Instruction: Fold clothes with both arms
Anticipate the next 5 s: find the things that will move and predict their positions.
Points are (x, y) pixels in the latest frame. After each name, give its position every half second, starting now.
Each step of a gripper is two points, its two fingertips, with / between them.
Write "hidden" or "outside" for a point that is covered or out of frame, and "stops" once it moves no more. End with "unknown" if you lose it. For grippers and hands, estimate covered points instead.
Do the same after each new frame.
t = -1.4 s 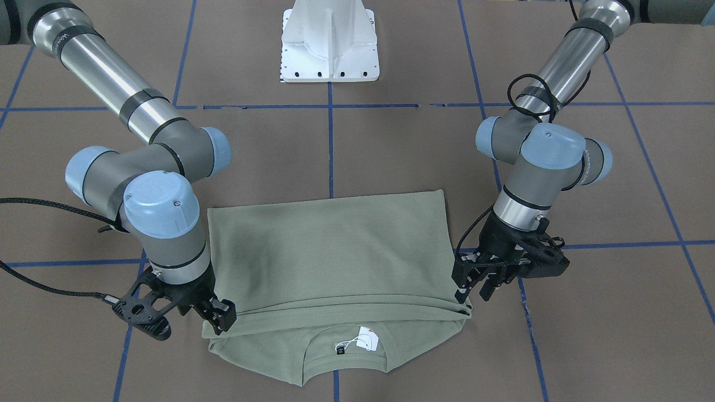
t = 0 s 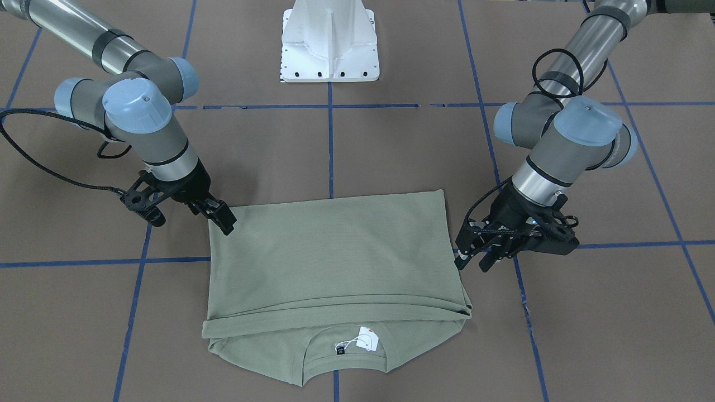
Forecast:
olive green T-shirt: (334, 279) (334, 279) (334, 279) (334, 279) (334, 279) (334, 279) (333, 278) (320, 262) (306, 245) (289, 223) (274, 192)
robot's left gripper: (481, 270)/(458, 267) (482, 270)/(459, 268) (483, 270)/(460, 268) (486, 272)/(463, 270) (491, 274)/(468, 273) (490, 273)/(467, 271) (491, 271)/(468, 269) (492, 269)/(469, 266) (496, 260)/(473, 258) (497, 250)/(475, 246) (490, 221)/(469, 216)
robot's right gripper: (229, 232)/(201, 213) (227, 220)/(201, 202) (226, 218)/(202, 202) (216, 215)/(206, 207) (213, 210)/(213, 210) (212, 206)/(212, 206) (209, 202)/(209, 202) (201, 186)/(201, 186) (202, 145)/(202, 145) (200, 107)/(200, 107) (216, 71)/(216, 71)

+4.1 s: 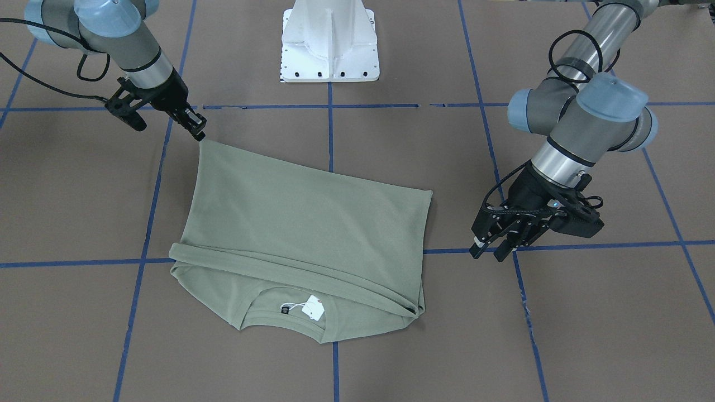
olive green T-shirt: (304, 242) (285, 219) (271, 186) (268, 168) (266, 164) (266, 164) (266, 164) (268, 165) (279, 170) (289, 175) (300, 187)
robot's left gripper: (496, 259)/(473, 256) (496, 245)/(474, 241) (487, 217)/(467, 212) (461, 190)/(442, 187) (430, 155)/(410, 153) (410, 149)/(390, 150) (396, 151)/(376, 154) (393, 161)/(376, 163) (391, 165)/(382, 166) (403, 178)/(402, 178) (413, 237)/(412, 237)
robot's right gripper: (201, 138)/(201, 138) (203, 100)/(203, 100) (219, 65)/(219, 65) (224, 43)/(224, 43) (230, 47)/(219, 40) (230, 95)/(206, 77) (220, 126)/(196, 108) stops

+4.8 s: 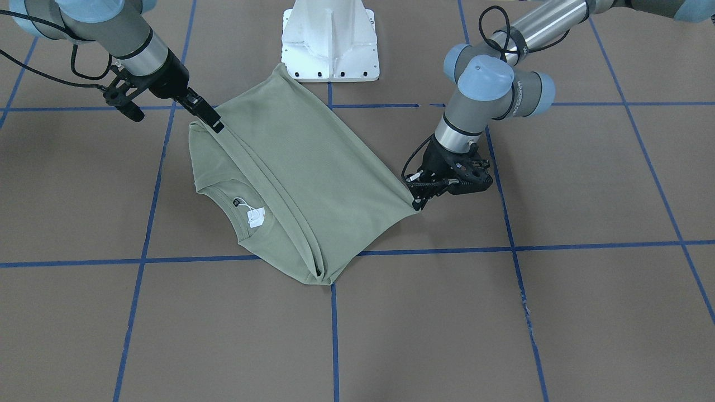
olive green T-shirt: (295, 178) (308, 202) (321, 226) (324, 232) stops
robot's left gripper: (416, 206)/(415, 206) (408, 289)/(407, 289) (409, 322)/(405, 322) (433, 251)/(412, 250) (452, 226)/(432, 223) (458, 224)/(439, 222) stops
robot's right gripper: (220, 129)/(197, 112) (216, 134)/(193, 116) (222, 143)/(199, 125) (262, 147)/(234, 135) (291, 133)/(255, 130) (285, 124)/(248, 127) (289, 129)/(253, 134) (287, 135)/(252, 140) (288, 136)/(253, 141) (278, 137)/(242, 141) (238, 133)/(201, 138)

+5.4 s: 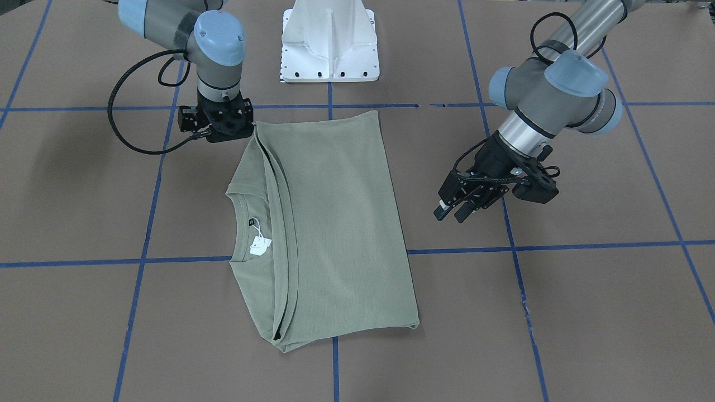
robot's left gripper: (456, 221)/(437, 218) (464, 215)/(445, 212) (466, 213)/(447, 211) (466, 213)/(447, 211) (466, 213)/(447, 211) (466, 212)/(448, 210) (465, 206)/(446, 204) (464, 205)/(446, 202) (464, 196)/(443, 192) stops
robot's right gripper: (236, 131)/(197, 136) (274, 146)/(238, 153) (282, 159)/(246, 167) (258, 174)/(220, 182) (227, 167)/(187, 175) (267, 193)/(227, 201) (283, 199)/(243, 202) (284, 172)/(251, 157) (277, 162)/(254, 144) (270, 157)/(249, 139) (269, 153)/(250, 138)

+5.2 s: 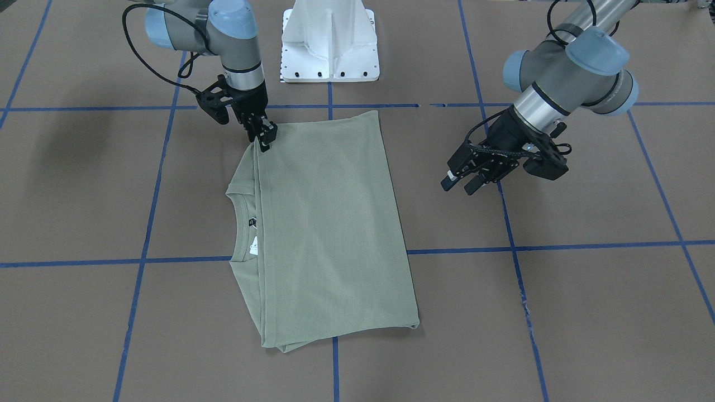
robot's left gripper: (465, 193)/(444, 189) (465, 192)/(443, 188) (465, 192)/(443, 187) (465, 191)/(443, 186) (466, 188)/(445, 183) (465, 181)/(445, 177) (421, 146)/(406, 146) (397, 123)/(381, 126) (382, 115)/(365, 118) (377, 117)/(364, 120) (373, 118)/(370, 119)
robot's right gripper: (266, 151)/(253, 140) (260, 142)/(257, 140) (263, 143)/(250, 132) (264, 142)/(250, 130) (259, 136)/(258, 135) (260, 132)/(259, 132) (261, 128)/(260, 127) stops

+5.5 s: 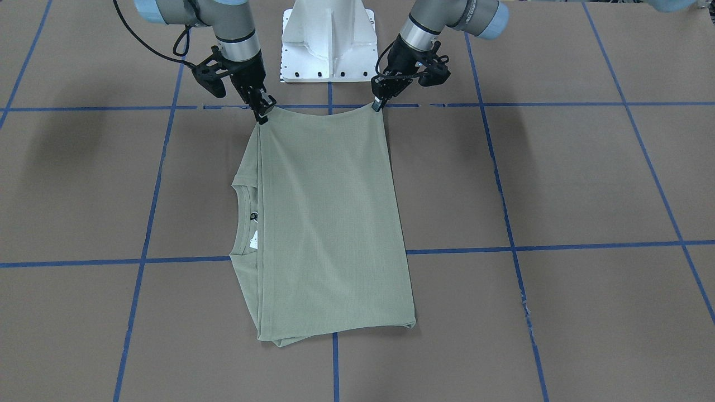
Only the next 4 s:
olive green T-shirt: (323, 228) (319, 213) (315, 198) (317, 221) (319, 244) (317, 247) (315, 250) stops
robot's left gripper: (375, 111)/(374, 111) (374, 87)/(373, 87) (363, 89)/(362, 89) (383, 161)/(382, 161) (393, 222)/(393, 222) (395, 258)/(394, 259) (425, 296)/(413, 299) (473, 301)/(456, 303) (597, 286)/(577, 280)
robot's right gripper: (263, 122)/(262, 121) (260, 94)/(258, 93) (247, 103)/(247, 102) (239, 170)/(238, 169) (246, 243)/(245, 242) (254, 284)/(253, 283) (220, 322)/(198, 308) (148, 340)/(107, 323) (10, 336)/outside

